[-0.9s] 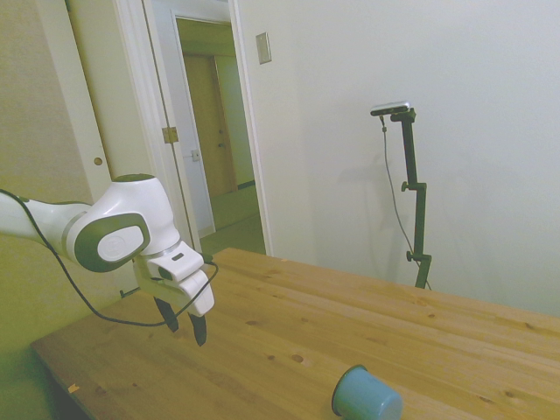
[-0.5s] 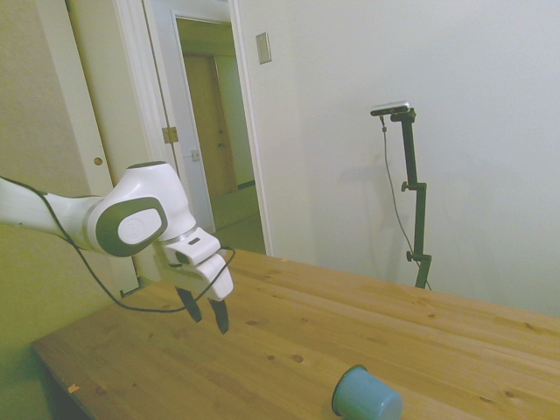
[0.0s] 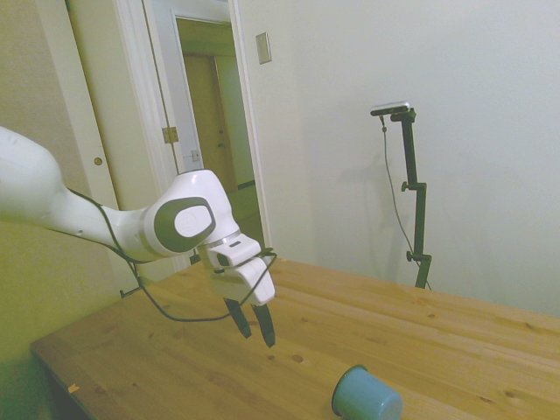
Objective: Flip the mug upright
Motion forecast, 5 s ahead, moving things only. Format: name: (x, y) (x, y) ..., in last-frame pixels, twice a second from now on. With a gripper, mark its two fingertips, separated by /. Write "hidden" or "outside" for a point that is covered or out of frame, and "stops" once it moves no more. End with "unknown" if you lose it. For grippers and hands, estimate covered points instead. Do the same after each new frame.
blue enamel mug: (366, 398) (366, 398) (366, 398) (366, 398) (366, 398) (366, 398) (366, 398) (366, 399) (368, 402) (367, 399) (350, 357)
gripper: (270, 341)/(249, 333) (310, 337)/(289, 334) (340, 354)/(316, 360) (350, 360)/(329, 369) (364, 366)/(344, 377) (380, 377)/(360, 389) (386, 378)/(366, 391) (387, 380)/(366, 393) (380, 386)/(365, 395) (375, 386)/(367, 391) (369, 374)/(369, 374)

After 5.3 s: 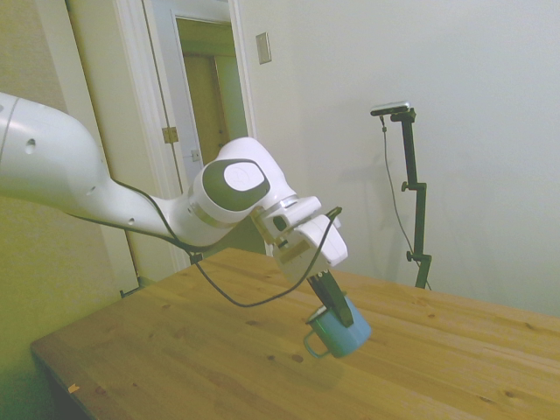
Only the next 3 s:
blue enamel mug: (338, 328) (299, 316) (261, 303) (254, 309) (255, 316) stops
gripper: (350, 325)/(350, 325) (301, 297)/(301, 297) (266, 303)/(266, 303) (269, 312)/(269, 312) (269, 318)/(269, 318) (271, 318)/(268, 317) (272, 299)/(258, 292)

